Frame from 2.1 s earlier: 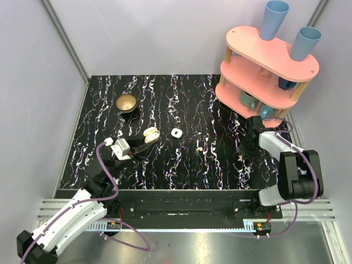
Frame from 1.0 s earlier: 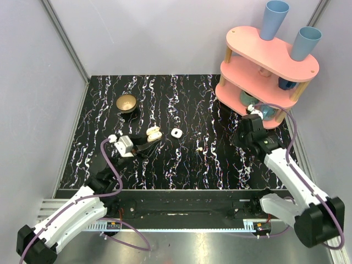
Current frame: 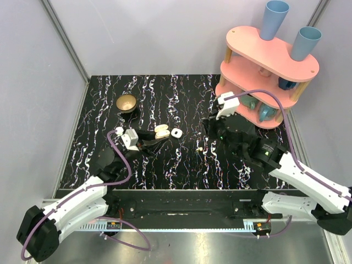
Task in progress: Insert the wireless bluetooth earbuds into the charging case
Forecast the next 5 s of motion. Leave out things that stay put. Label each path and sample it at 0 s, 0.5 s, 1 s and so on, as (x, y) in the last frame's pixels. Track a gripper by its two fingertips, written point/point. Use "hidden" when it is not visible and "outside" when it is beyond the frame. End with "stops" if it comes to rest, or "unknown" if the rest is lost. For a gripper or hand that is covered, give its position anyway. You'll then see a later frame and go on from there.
cream earbud: hidden (183, 123) (168, 126) (163, 129) (163, 129) (162, 130) (162, 132) (162, 133) (163, 134) hidden hidden
right gripper: (202, 120)/(203, 122) (183, 122)/(184, 125) (168, 125)/(168, 128) (163, 128)/(163, 130) (163, 128)/(163, 131) (162, 129)/(163, 131) (162, 130)/(163, 133) (162, 132)/(163, 134) (162, 133)/(163, 136) (164, 134)/(165, 138) (171, 134)/(174, 144)

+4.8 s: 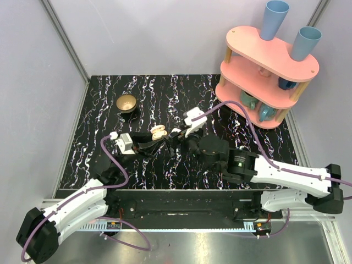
cream charging case: (158, 133) (156, 133) (155, 133) (152, 133) (149, 133) (147, 132) stops
left gripper: (161, 133)/(166, 138) (158, 133)/(164, 138) (157, 134)/(163, 138) (154, 134)/(160, 138) (151, 133)/(158, 137) (150, 133)/(156, 136) stops
right gripper: (166, 135)/(167, 141) (184, 132)/(189, 151) (201, 124)/(204, 132) (195, 135)/(205, 147) (198, 135)/(209, 159) (199, 137)/(207, 156) (199, 140)/(206, 155) (199, 142)/(204, 153) (200, 144)/(203, 152) stops

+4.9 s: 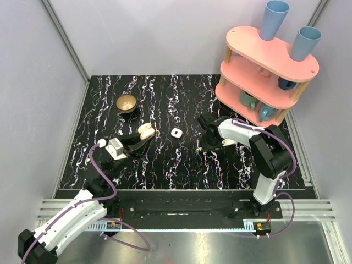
cream charging case: (146, 131) (146, 131) (146, 131) (147, 131) (147, 131) (146, 131) (146, 131) (150, 131) (152, 131) stops
cream earbud: (199, 149) (199, 149) (199, 149) (199, 149) (200, 148) (200, 145) hidden hidden (194, 120) (184, 122) (167, 125)
left gripper: (149, 132)/(156, 135) (149, 132)/(156, 135) (149, 132)/(156, 135) (149, 132)/(156, 135) (149, 132)/(156, 135) (149, 132)/(155, 135) (149, 132)/(156, 135) (152, 132)/(158, 135) (154, 132)/(160, 136) stops
right gripper: (200, 146)/(202, 151) (200, 147)/(202, 151) (200, 147)/(202, 150) (200, 146)/(202, 150) (201, 146)/(202, 149) (202, 143)/(203, 146) (209, 133)/(211, 136) (210, 123)/(212, 126) (201, 118)/(202, 120) (184, 119)/(185, 122) (168, 123)/(168, 125)

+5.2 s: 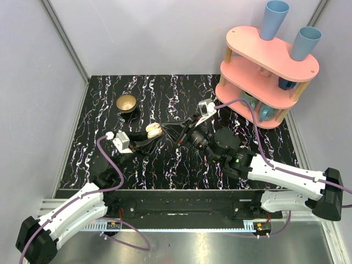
cream earbud: (160, 127) (155, 128) (150, 130) (149, 131) (149, 132) (149, 134) (149, 135) (149, 135) hidden hidden hidden
right gripper: (161, 124)/(161, 127) (155, 126)/(156, 128) (150, 127)/(150, 130) (149, 128)/(149, 131) (149, 129)/(149, 132) (149, 131)/(149, 134) (148, 132)/(149, 135) (148, 132)/(148, 135) (146, 131)/(147, 135) (147, 131)/(148, 135) (167, 123)/(171, 133)

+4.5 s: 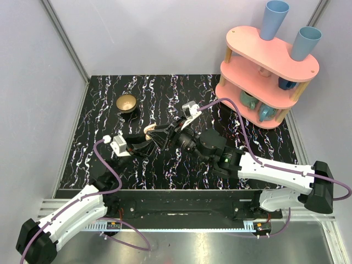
cream charging case: (151, 132) (151, 133) (151, 133) (154, 136) (161, 138) (166, 137) (169, 135) (172, 134) (178, 140) (182, 145) (183, 147)
left gripper: (153, 134)/(158, 139) (153, 134)/(158, 139) (153, 134)/(159, 139) (157, 137)/(163, 142) (163, 140)/(168, 144) (167, 138)/(172, 143) (170, 136)/(175, 141) (173, 134)/(177, 139) (179, 139)/(183, 144) (182, 143)/(187, 150) (183, 144)/(189, 151)
right gripper: (147, 131)/(148, 135) (169, 123)/(172, 133) (192, 115)/(197, 131) (181, 112)/(191, 123) (175, 117)/(187, 127) (169, 121)/(182, 130) (165, 125)/(179, 132) (183, 115)/(192, 126) (200, 110)/(204, 123) (205, 109)/(207, 123) (205, 109)/(207, 123)

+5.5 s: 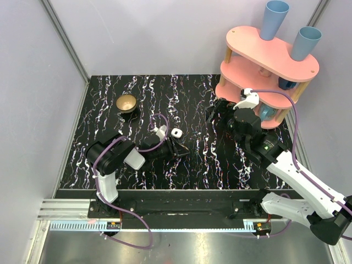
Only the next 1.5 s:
left gripper: (184, 145)/(189, 152) (180, 143)/(187, 152) (173, 140)/(178, 150) (155, 133)/(151, 148)
right gripper: (205, 109)/(207, 123) (207, 109)/(209, 123) (211, 110)/(213, 123) (223, 112)/(225, 119)

